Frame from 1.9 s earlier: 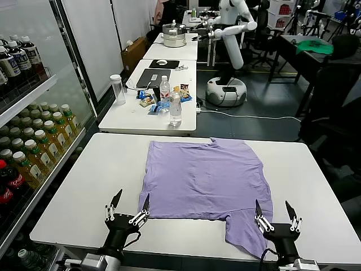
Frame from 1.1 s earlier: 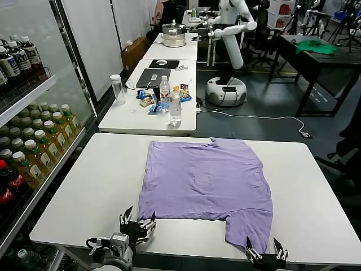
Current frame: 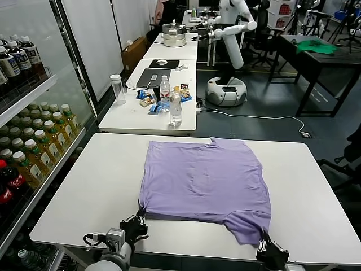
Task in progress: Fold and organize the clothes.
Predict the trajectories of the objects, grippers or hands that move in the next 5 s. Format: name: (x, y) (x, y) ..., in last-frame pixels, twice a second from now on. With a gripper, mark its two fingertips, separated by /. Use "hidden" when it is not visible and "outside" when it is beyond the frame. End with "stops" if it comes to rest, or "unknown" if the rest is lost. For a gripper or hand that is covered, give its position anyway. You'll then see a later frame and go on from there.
purple t-shirt: (208, 185) (207, 179) (207, 172) (207, 167) (207, 168) (207, 168) (207, 168) (207, 171) (209, 179) (208, 196) (208, 199)
robot's left gripper: (143, 206)/(145, 206) (144, 196)/(146, 196) (146, 185)/(147, 185) (147, 176)/(149, 177) (142, 179)/(155, 183) (144, 183)/(160, 187) (151, 186)/(155, 187) (152, 187)/(153, 188) (152, 200)/(153, 200) (144, 220)/(146, 220) (130, 209)/(146, 213)
robot's right gripper: (264, 221)/(262, 221) (270, 193)/(268, 193) (270, 174)/(269, 175) (268, 173)/(266, 174) (280, 179)/(264, 181) (283, 200)/(261, 200) (273, 200)/(264, 200) (272, 201)/(270, 201) (276, 213)/(274, 214) (282, 231)/(276, 232) (291, 203)/(270, 207)

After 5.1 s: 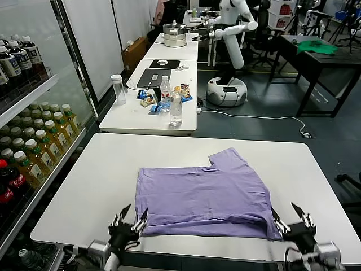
purple t-shirt: (208, 199) (208, 199) (208, 199) (208, 199) (208, 199) (208, 199) (209, 199) (209, 206) (212, 211) stops
robot's left gripper: (128, 204)/(147, 208) (132, 180)/(153, 183) (135, 168)/(155, 170) (137, 170)/(153, 171) (144, 173)/(149, 173) (146, 169)/(147, 169) (148, 173)/(150, 174) (147, 187)/(148, 187) (146, 194)/(151, 195) (135, 200)/(154, 202) (131, 213)/(150, 211)
robot's right gripper: (291, 195)/(267, 199) (271, 163)/(249, 166) (253, 150)/(234, 152) (244, 153)/(229, 154) (236, 156)/(231, 157) (237, 153)/(236, 153) (252, 157)/(251, 157) (264, 176)/(262, 176) (269, 186)/(262, 186) (280, 192)/(259, 194) (283, 195)/(259, 197)

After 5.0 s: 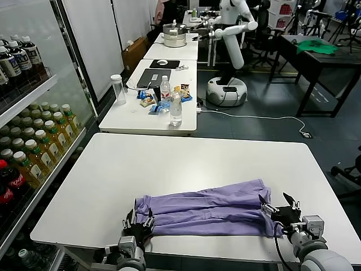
purple t-shirt: (211, 212) (198, 210) (169, 205) (158, 203) (169, 204) (178, 205) (180, 206) (180, 206) (179, 206) (173, 202) (143, 188)
robot's left gripper: (132, 213)/(150, 212) (131, 210)/(136, 209) (89, 184)/(91, 183) (124, 177)/(125, 176) (170, 180)/(172, 179) (190, 183)/(197, 182) (163, 185)/(183, 185) (144, 194)/(166, 197) (144, 200)/(159, 202) (153, 197)/(155, 196) (123, 175)/(124, 175)

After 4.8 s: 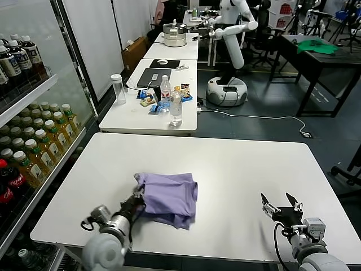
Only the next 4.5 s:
purple t-shirt: (167, 199) (116, 176) (136, 178) (155, 185) (164, 192) (165, 192) (166, 192) (175, 188) (197, 180) (215, 174)
robot's left gripper: (143, 188)/(144, 187) (105, 158)/(106, 157) (144, 168)/(146, 168) (177, 178)/(184, 180) (171, 187)/(193, 194) (130, 193)/(155, 196) (118, 198)/(144, 199) (114, 200)/(141, 200) (115, 203)/(142, 203) (119, 201)/(145, 202)
robot's right gripper: (286, 195)/(261, 196) (283, 194)/(258, 194) (281, 193)/(257, 193) (281, 191)/(257, 191) (271, 187)/(247, 188) (228, 192)/(206, 193) (204, 194)/(192, 193) (203, 188)/(202, 188) (230, 164)/(228, 165) (259, 149)/(246, 152)

